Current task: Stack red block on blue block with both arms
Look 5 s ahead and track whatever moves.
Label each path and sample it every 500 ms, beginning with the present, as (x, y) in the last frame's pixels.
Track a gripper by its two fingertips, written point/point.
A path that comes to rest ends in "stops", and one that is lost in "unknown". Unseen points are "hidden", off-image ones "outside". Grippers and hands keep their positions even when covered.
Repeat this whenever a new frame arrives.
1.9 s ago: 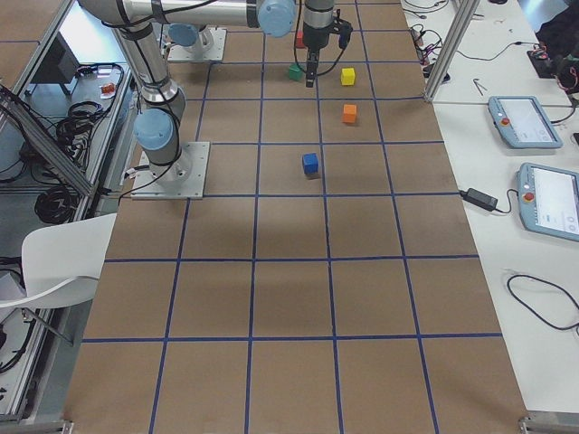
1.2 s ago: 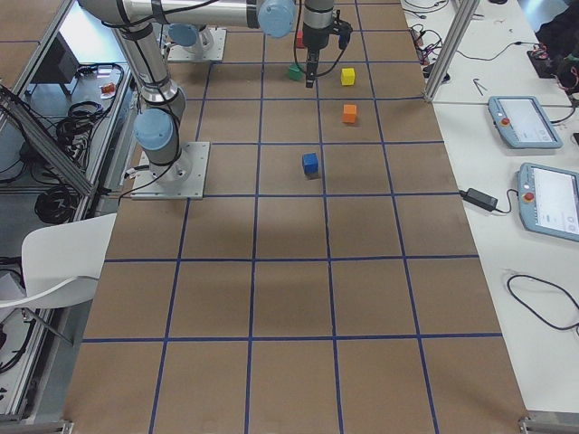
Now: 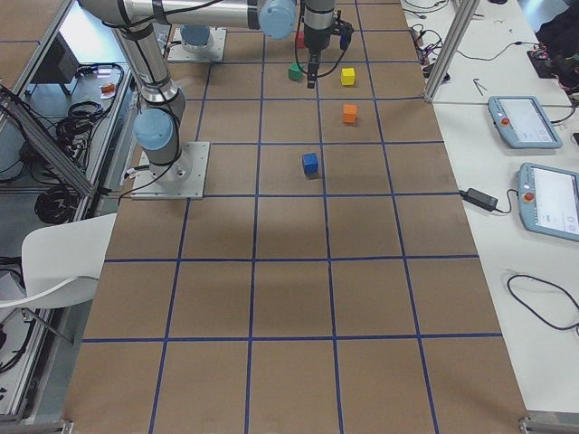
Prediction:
red block: (301, 40) (301, 40) hidden hidden hidden (323, 71) (322, 85) (321, 93) stops
robot's left gripper: (306, 11)/(304, 22) (301, 26)/(299, 36) (304, 34)/(302, 42) (314, 30)/(312, 37) (324, 41)/(324, 48) (327, 65)/(327, 72) (329, 82)/(328, 90) (325, 87)/(324, 94) (328, 72)/(328, 84) (327, 33)/(326, 45) outside/(312, 6)
robot's right gripper: (313, 69)/(311, 87) (314, 69)/(312, 87) (313, 71)/(311, 88) (312, 72)/(310, 89) (312, 72)/(310, 90) (312, 73)/(310, 91) (313, 74)/(311, 91) (313, 76)/(311, 93) (318, 86)/(316, 104) (328, 82)/(327, 101) (332, 73)/(333, 91)

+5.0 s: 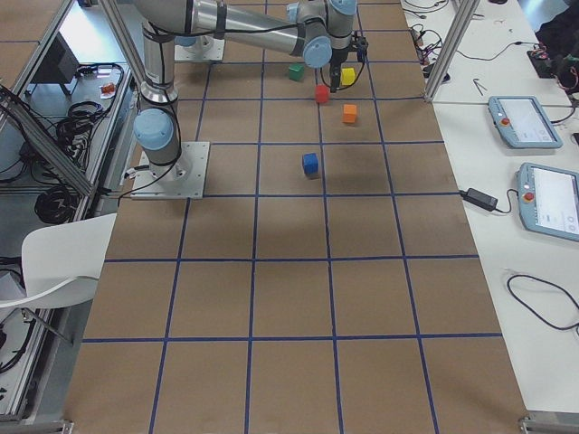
red block: (321, 94) (321, 94) (321, 94) (321, 94) (321, 94) (321, 94) (321, 94) (326, 93) (330, 92) (328, 109) (324, 129)
robot's left gripper: outside/(311, 4) outside outside stops
robot's right gripper: (332, 73)/(333, 91) (329, 69)/(331, 86) (325, 73)/(326, 90) (323, 79)/(324, 96) (322, 80)/(324, 97) (321, 83)/(323, 98) (321, 87)/(322, 98) (324, 81)/(325, 91) (331, 83)/(331, 93) (330, 101)/(331, 112) (321, 125)/(324, 137)

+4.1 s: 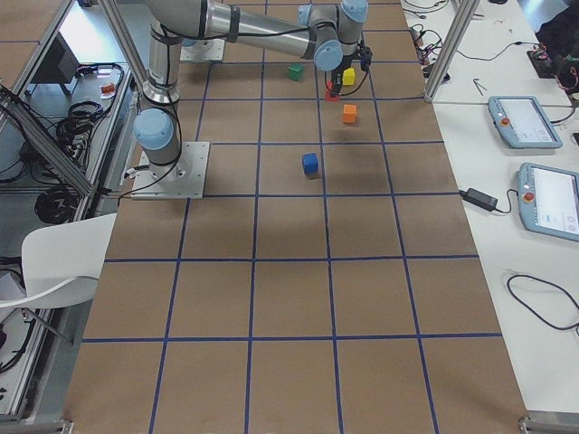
red block: (331, 92) (327, 113) (323, 132) (318, 144) (315, 148) (312, 151) (310, 154) stops
robot's right gripper: (332, 85)/(332, 95) (329, 106)/(330, 117) (321, 127)/(324, 139) (318, 142)/(322, 154) (314, 145)/(318, 157) (312, 145)/(315, 157) (311, 146)/(315, 158) stops

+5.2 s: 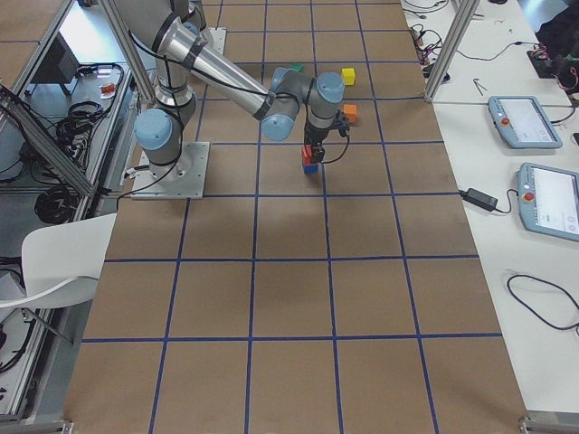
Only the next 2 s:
robot's right gripper: (308, 143)/(313, 162) (314, 137)/(320, 158) (324, 117)/(329, 138) (323, 77)/(325, 97) (317, 61)/(316, 80)

